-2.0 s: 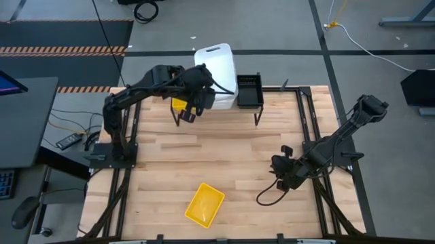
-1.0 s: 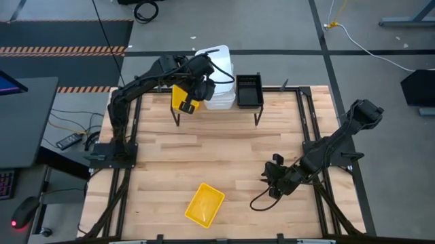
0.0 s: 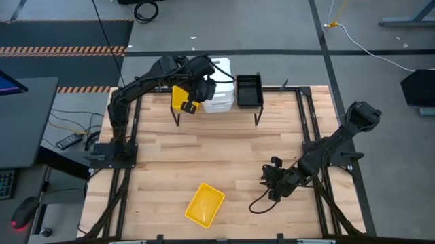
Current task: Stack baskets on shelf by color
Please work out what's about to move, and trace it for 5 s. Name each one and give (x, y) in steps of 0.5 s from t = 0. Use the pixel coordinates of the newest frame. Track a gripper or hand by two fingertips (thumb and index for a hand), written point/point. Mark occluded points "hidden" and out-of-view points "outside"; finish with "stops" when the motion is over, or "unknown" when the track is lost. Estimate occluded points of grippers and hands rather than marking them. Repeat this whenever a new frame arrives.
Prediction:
yellow plastic basket: (205, 205) (205, 205) (205, 205) (205, 205) (205, 205) (205, 205) (205, 205) (206, 196) (208, 185) (209, 167) (207, 123)
robot's left gripper: (207, 94)/(205, 98) (207, 96)/(205, 100) (207, 112)/(205, 116) (209, 167)/(206, 171) (206, 199)/(203, 206) (203, 216)/(199, 228) (201, 218)/(198, 228) (203, 217)/(201, 223) (200, 212)/(200, 213) (210, 182)/(210, 183) (207, 144)/(207, 145)

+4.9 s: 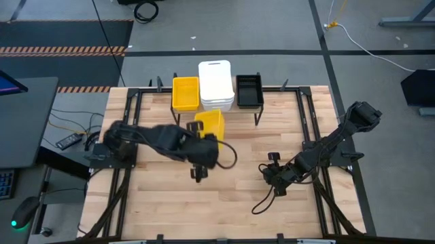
yellow plastic basket: (209, 130) (196, 96) (185, 73) (175, 82) (173, 83) (179, 85) (182, 88) (184, 91) stops
robot's left gripper: (208, 150)/(208, 151) (198, 116)/(198, 116) (191, 92)/(191, 92) (181, 101)/(181, 102) (170, 105)/(170, 106) (179, 98)/(179, 99) (182, 101)/(182, 101) (183, 101)/(184, 104) (190, 100)/(191, 105) (202, 114)/(202, 115) (186, 138)/(186, 138)
robot's right gripper: (265, 178)/(264, 174) (265, 178)/(264, 174) (265, 179)/(265, 174) (266, 179)/(265, 174) (265, 177)/(264, 172) (264, 177)/(264, 173) (264, 177)/(264, 172) (264, 177)/(264, 172) (262, 175)/(262, 170) (260, 148)/(261, 145) (270, 135)/(270, 135)

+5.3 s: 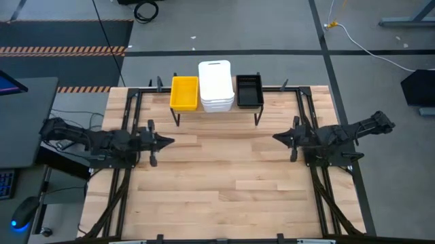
human hand: outside outside outside outside outside outside outside outside (1, 222)/(13, 207) (8, 219)/(23, 202) (9, 219)/(24, 202)
robot's left gripper: (175, 140)/(175, 140) (170, 143)/(170, 144) (168, 144)/(168, 144) (168, 146)/(168, 146) (168, 148)/(168, 148) (170, 138)/(170, 139) stops

